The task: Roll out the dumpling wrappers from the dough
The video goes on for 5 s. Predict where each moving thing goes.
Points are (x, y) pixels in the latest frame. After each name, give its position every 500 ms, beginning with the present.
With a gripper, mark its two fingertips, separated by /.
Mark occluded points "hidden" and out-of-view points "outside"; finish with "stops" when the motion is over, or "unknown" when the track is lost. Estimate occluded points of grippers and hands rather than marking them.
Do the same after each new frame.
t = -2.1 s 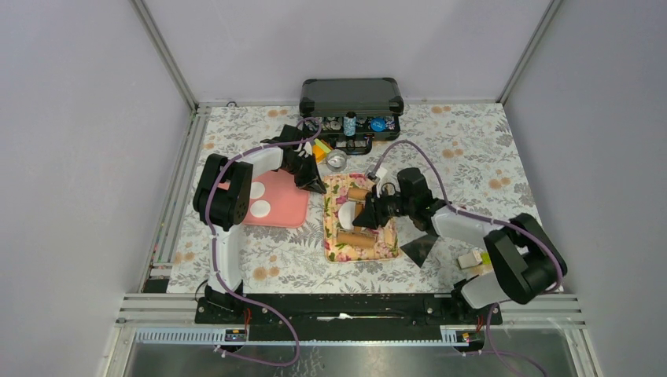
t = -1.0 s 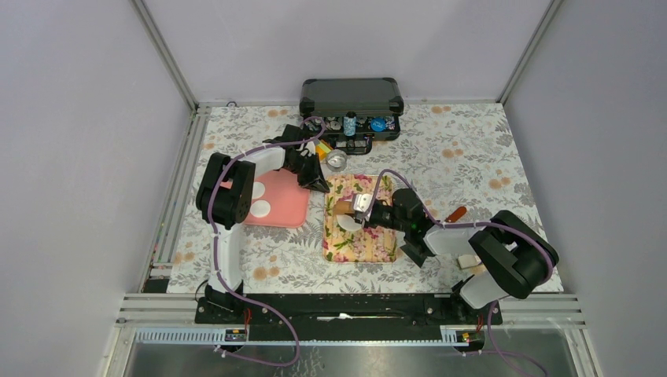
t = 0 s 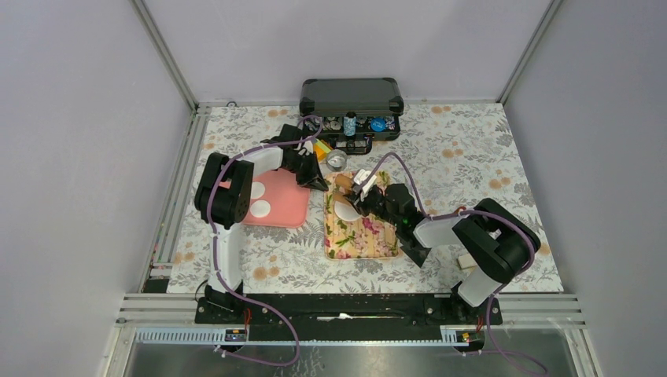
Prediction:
wooden double-ended roller: (348, 192) (348, 181) (360, 172) (365, 167) (353, 179) (341, 192) (336, 190) (335, 184) (336, 188) (338, 194) (340, 199)
floral tray: (360, 216) (361, 214) (357, 216) (352, 218) (351, 224) (350, 230) stops
white dough disc: (349, 208) (347, 203) (342, 202) (339, 205) (340, 210) (341, 214) (342, 216) (343, 216) (343, 217) stops
robot's right gripper: (345, 195)/(349, 190) (347, 184)/(352, 180) (357, 177)/(363, 175) (362, 172)/(367, 168) (334, 167)/(334, 162) (336, 198)/(335, 194) (341, 215)/(340, 211) (342, 213)/(342, 209) (333, 194)/(333, 189) (336, 201)/(336, 196) (338, 206)/(338, 201)

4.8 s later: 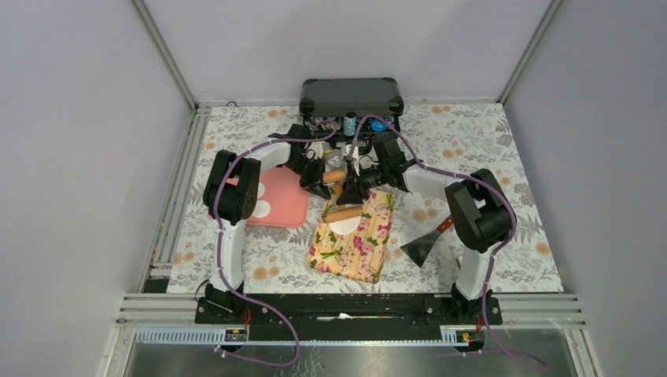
wooden double-ended roller: (340, 198) (341, 201) (342, 204) (344, 208) (346, 211) (347, 217) (350, 219) (354, 219) (357, 219) (357, 207) (362, 194)
white dough disc: (344, 221) (345, 224) (345, 226) (345, 228) (346, 230) (347, 232) (349, 233) (352, 234) (355, 234) (355, 228) (356, 222)
robot's right gripper: (337, 204)/(338, 200) (339, 208)/(339, 203) (340, 212)/(340, 207) (341, 215)/(341, 210) (342, 220)/(342, 214) (344, 225)/(342, 219) (345, 231)/(343, 224) (348, 238)/(346, 231) (354, 225)/(353, 219) (355, 211)/(356, 207) (359, 196)/(361, 195)

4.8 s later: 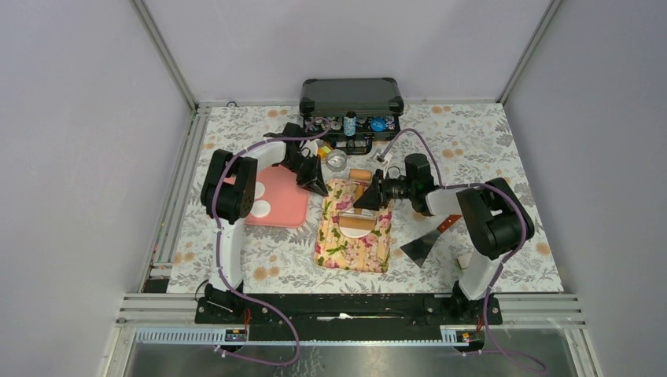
wooden double-ended roller: (359, 201) (367, 183) (364, 174) (351, 192) (348, 204) (350, 211) (353, 217) (355, 223) (356, 219) (357, 207) (358, 212)
robot's right gripper: (355, 204)/(356, 201) (364, 181)/(367, 181) (357, 184)/(359, 181) (347, 194)/(346, 189) (343, 208)/(343, 203) (345, 215)/(345, 210) (349, 223)/(349, 216) (351, 231)/(351, 224) (348, 225)/(347, 219) (353, 210)/(355, 206) (353, 216)/(354, 212)

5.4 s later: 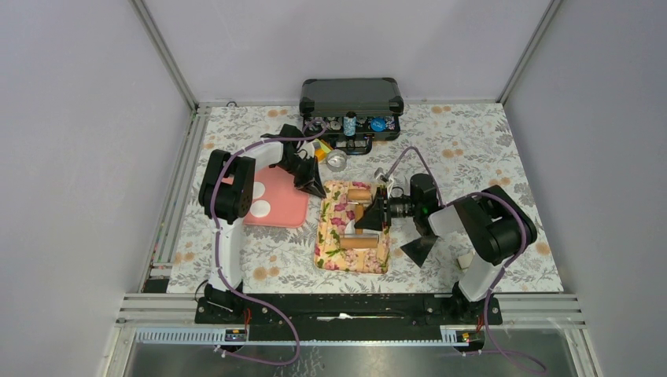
wooden double-ended roller: (360, 219) (362, 231) (353, 202) (351, 177) (360, 182) (369, 193) (363, 202) (358, 214) (355, 215) (354, 196) (357, 203)
white dough disc: (361, 231) (360, 231) (358, 216) (361, 214) (361, 215) (360, 216) (356, 221) (354, 222) (354, 220) stops
robot's right gripper: (354, 225)/(355, 221) (358, 236)/(358, 233) (346, 209)/(347, 205) (344, 180)/(346, 177) (364, 172)/(368, 170) (363, 195)/(366, 194) (356, 204)/(358, 202) (351, 220)/(352, 215) (351, 218)/(353, 213) (347, 198)/(349, 194) (352, 207)/(355, 204)

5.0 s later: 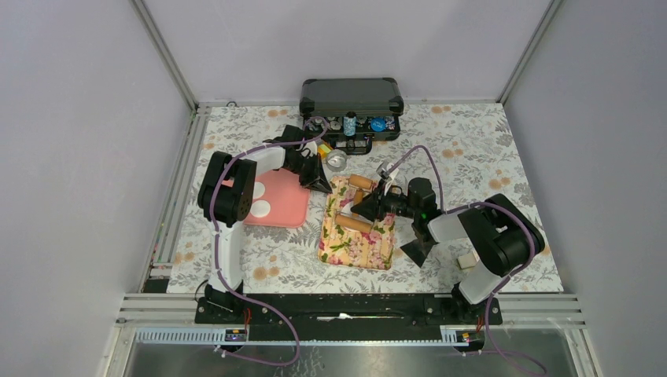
wooden double-ended roller: (357, 204) (357, 205) (355, 200) (353, 196) (358, 195) (361, 201) (359, 207) (358, 214) (357, 222) (356, 213) (356, 198)
robot's right gripper: (352, 207)/(355, 204) (352, 210)/(354, 206) (350, 214)/(352, 210) (348, 226)/(349, 222) (350, 190)/(353, 188) (357, 203)/(360, 201) (353, 212)/(356, 208) (351, 218)/(353, 214) (351, 228)/(353, 223) (353, 199)/(355, 196) (351, 200)/(354, 198)

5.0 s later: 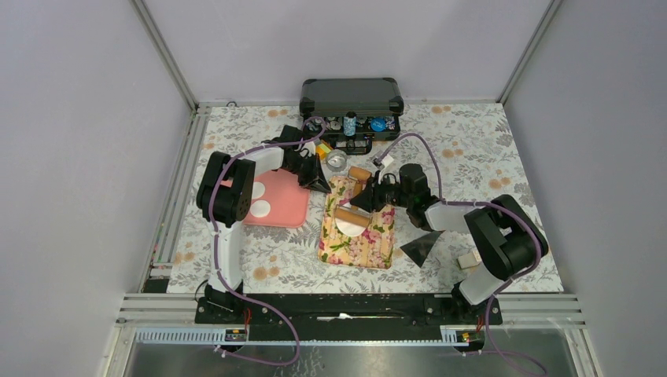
wooden double-ended roller: (356, 197) (356, 203) (354, 210) (354, 217) (353, 226) (353, 232) (351, 207) (351, 213) (350, 220) (352, 227) (353, 233)
white dough disc: (352, 222) (353, 225) (353, 228) (352, 230) (350, 229) (350, 230) stops
robot's right gripper: (351, 201)/(354, 198) (351, 208)/(354, 204) (349, 216)/(351, 211) (350, 223)/(351, 217) (350, 232)/(350, 226) (350, 239)/(350, 234) (344, 207)/(346, 204) (348, 221)/(349, 216) (347, 227)/(348, 221) (348, 234)/(348, 228) (349, 240)/(349, 234)

